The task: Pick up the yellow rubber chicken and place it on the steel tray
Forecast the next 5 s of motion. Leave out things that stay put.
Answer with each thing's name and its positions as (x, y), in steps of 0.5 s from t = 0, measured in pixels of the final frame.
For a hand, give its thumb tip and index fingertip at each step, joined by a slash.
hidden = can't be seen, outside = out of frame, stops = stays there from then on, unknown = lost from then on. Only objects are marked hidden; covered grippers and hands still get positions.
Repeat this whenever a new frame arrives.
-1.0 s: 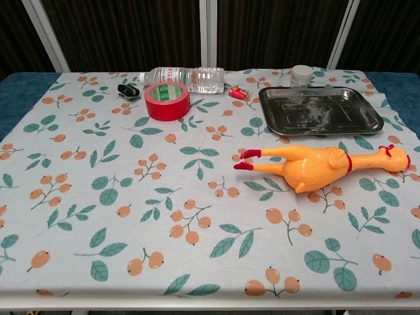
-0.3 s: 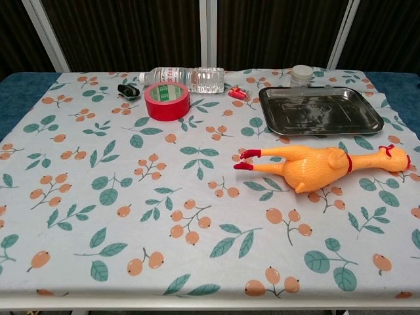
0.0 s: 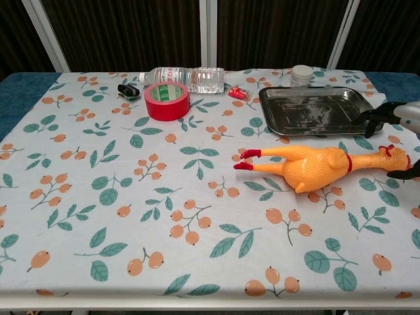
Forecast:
yellow rubber chicken: (322, 167) (324, 170) (326, 160) (284, 99) (202, 54) (135, 39) (125, 49) (123, 49) stops
left robot hand: outside outside outside outside (48, 58)/(51, 24) (85, 69)/(71, 28) (114, 62)/(98, 24) (110, 75)/(91, 31) (109, 69)/(87, 38) (107, 69)/(84, 38) (106, 66)/(83, 35)
right robot hand: (388, 175)/(352, 123) (360, 182)/(350, 159) (366, 152)/(356, 136) (326, 98)/(315, 79) (243, 51)/(237, 28) (177, 41)/(172, 16) (167, 49)/(163, 20) (164, 51)/(161, 22) (165, 53)/(162, 23) (169, 54)/(164, 24) (170, 55)/(164, 24)

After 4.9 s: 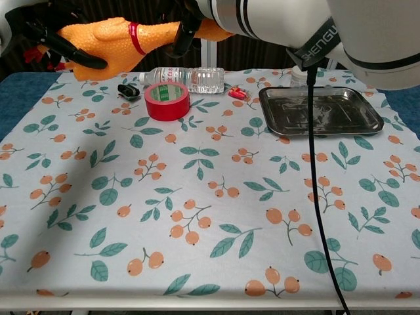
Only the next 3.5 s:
yellow rubber chicken: (121, 47) (124, 48) (124, 49) (133, 54) (175, 59) (258, 62) (314, 78) (318, 93)
left robot hand: (106, 65)/(83, 35) (107, 68)/(86, 35) (107, 67)/(86, 36) (105, 60)/(87, 22) (83, 56)/(61, 17) (39, 66)/(12, 39) (18, 75)/(0, 50) outside
right robot hand: (170, 54)/(164, 24) (171, 55)/(165, 25) (171, 57)/(165, 26) (178, 56)/(173, 28) (218, 58)/(211, 33) (296, 68)/(287, 47) (343, 90)/(333, 70) (346, 109)/(333, 89)

